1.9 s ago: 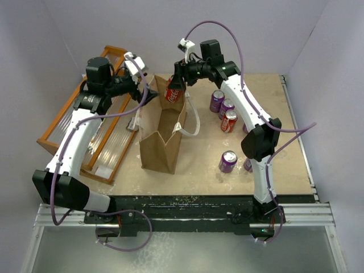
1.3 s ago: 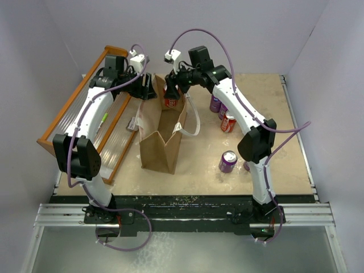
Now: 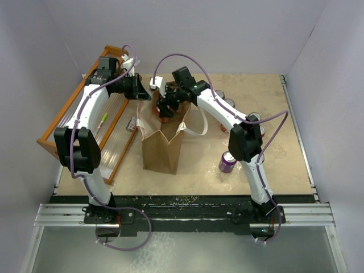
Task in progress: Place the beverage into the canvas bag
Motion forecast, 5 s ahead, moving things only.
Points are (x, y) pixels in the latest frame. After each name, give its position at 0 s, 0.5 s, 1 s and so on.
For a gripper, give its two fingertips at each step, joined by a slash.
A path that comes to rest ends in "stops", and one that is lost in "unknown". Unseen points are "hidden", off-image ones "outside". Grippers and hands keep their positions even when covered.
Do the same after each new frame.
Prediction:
robot's left gripper: (151, 98)/(151, 98) (152, 99)/(152, 99) (152, 100)/(152, 100) (153, 101)/(153, 101) (153, 101)/(153, 101) (153, 100)/(153, 100) (153, 100)/(153, 100) (153, 100)/(154, 100) (155, 100)/(156, 100) (156, 99)/(156, 99) (154, 93)/(160, 94)
robot's right gripper: (160, 116)/(163, 104) (162, 117)/(165, 105) (160, 118)/(163, 107) (160, 119)/(163, 109) (160, 118)/(164, 107) (160, 117)/(164, 105) (160, 116)/(166, 102) (160, 116)/(166, 101) (159, 108)/(165, 92) (161, 103)/(167, 89) (171, 92)/(179, 78)

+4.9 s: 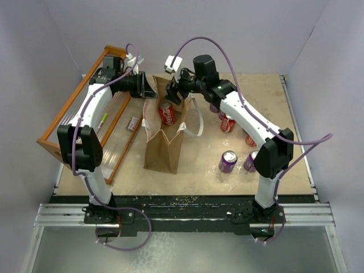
robot's left gripper: (155, 97)/(158, 96) (152, 88)/(160, 90) (161, 74)/(169, 84) (171, 98)/(174, 104) (173, 109)/(175, 115) (173, 114)/(174, 118) (176, 120)/(177, 124) (173, 104)/(175, 108) (166, 102)/(167, 104) (168, 105)/(168, 107) (169, 109)/(169, 111)
robot's right gripper: (165, 96)/(171, 82) (178, 92)/(186, 80) (186, 89)/(194, 79) (197, 88)/(206, 81) (201, 87)/(210, 81) stops

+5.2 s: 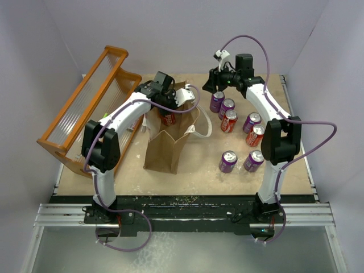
red Coca-Cola can: (168, 115) (169, 118) (168, 118) (170, 122) (171, 126) hidden hidden (161, 125) (157, 121) (156, 111) (161, 92)
brown canvas bag: (168, 127) (169, 127) (167, 123) (165, 123) (164, 123) (166, 123) (166, 124) (159, 124) stops
robot's left gripper: (171, 114)/(171, 115) (172, 122)/(172, 123) (169, 110)/(170, 111) (167, 105)/(170, 110) (162, 114)/(176, 123) (163, 119)/(178, 126) (166, 120)/(176, 126) (161, 116)/(168, 125) (157, 110)/(163, 121) (155, 96)/(160, 110) (147, 68)/(157, 79)
robot's right gripper: (203, 88)/(209, 83) (203, 91)/(209, 87) (204, 91)/(210, 87) (204, 91)/(210, 87) (205, 96)/(211, 92) (209, 100)/(215, 94) (208, 101)/(215, 96) (207, 96)/(212, 91) (199, 91)/(204, 85) (176, 95)/(180, 86) (169, 98)/(173, 84)

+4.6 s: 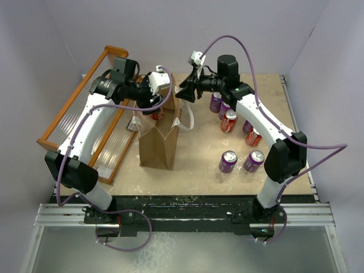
red Coca-Cola can: (156, 110) (162, 86) (166, 71) (167, 72) (171, 76) (176, 78) (178, 81) (179, 82) (180, 82) (181, 80) (181, 84)
robot's left gripper: (155, 96)/(160, 110) (147, 68)/(158, 78) (158, 59)/(166, 63) (161, 64)/(168, 64) (159, 69)/(168, 69) (155, 69)/(165, 73) (155, 74)/(167, 77) (160, 79)/(172, 85) (166, 83)/(176, 89) (164, 80)/(170, 86) (169, 79)/(172, 83)
robot's right gripper: (176, 95)/(180, 86) (169, 98)/(173, 84) (166, 88)/(175, 71) (165, 83)/(172, 70) (168, 88)/(175, 76) (174, 89)/(182, 76) (176, 91)/(183, 79) (176, 91)/(183, 79) (176, 90)/(183, 79) (178, 89)/(185, 76) (179, 90)/(186, 76)

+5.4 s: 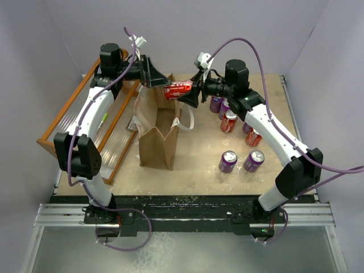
red Coca-Cola can: (179, 90) (179, 92) (180, 94) (182, 92) (188, 86) (191, 84) (191, 85) (190, 91) (189, 96) (187, 106) (184, 110)
brown canvas bag: (158, 123) (158, 123) (158, 123) (158, 123) (158, 123) (161, 127) (168, 135) (178, 146) stops
robot's left gripper: (166, 78)/(171, 82) (167, 82)/(174, 86) (171, 84)/(179, 91) (175, 85)/(184, 94) (144, 60)/(158, 69) (145, 78)/(155, 83) (176, 97)/(176, 97) (182, 99)/(189, 105) (169, 102)/(175, 107) (171, 117)/(172, 118) (172, 114)/(172, 114)
robot's right gripper: (177, 97)/(183, 84) (178, 96)/(184, 85) (175, 99)/(180, 88) (174, 92)/(181, 82) (180, 84)/(189, 72) (181, 83)/(189, 72) (181, 83)/(189, 71) (181, 93)/(186, 78) (180, 99)/(183, 84) (178, 112)/(180, 98) (171, 116)/(172, 101)

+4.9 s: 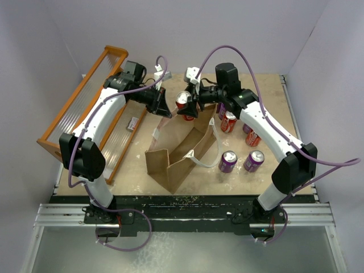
red Coca-Cola can: (185, 106) (184, 118) (197, 112) (190, 116) (186, 119) (186, 122) (189, 120) (190, 120) (191, 121) stops
brown canvas bag: (180, 146) (179, 146) (183, 142) (184, 141) (184, 140) (184, 138) (185, 137) (187, 137) (186, 135) stops
robot's right gripper: (176, 112)/(179, 97) (176, 128)/(176, 113) (188, 114)/(194, 101) (188, 118)/(193, 105) (177, 126)/(178, 113) (178, 129)/(180, 116) (180, 123)/(185, 111) (183, 123)/(187, 112) (184, 123)/(188, 112) (183, 123)/(189, 110) (184, 122)/(191, 107)

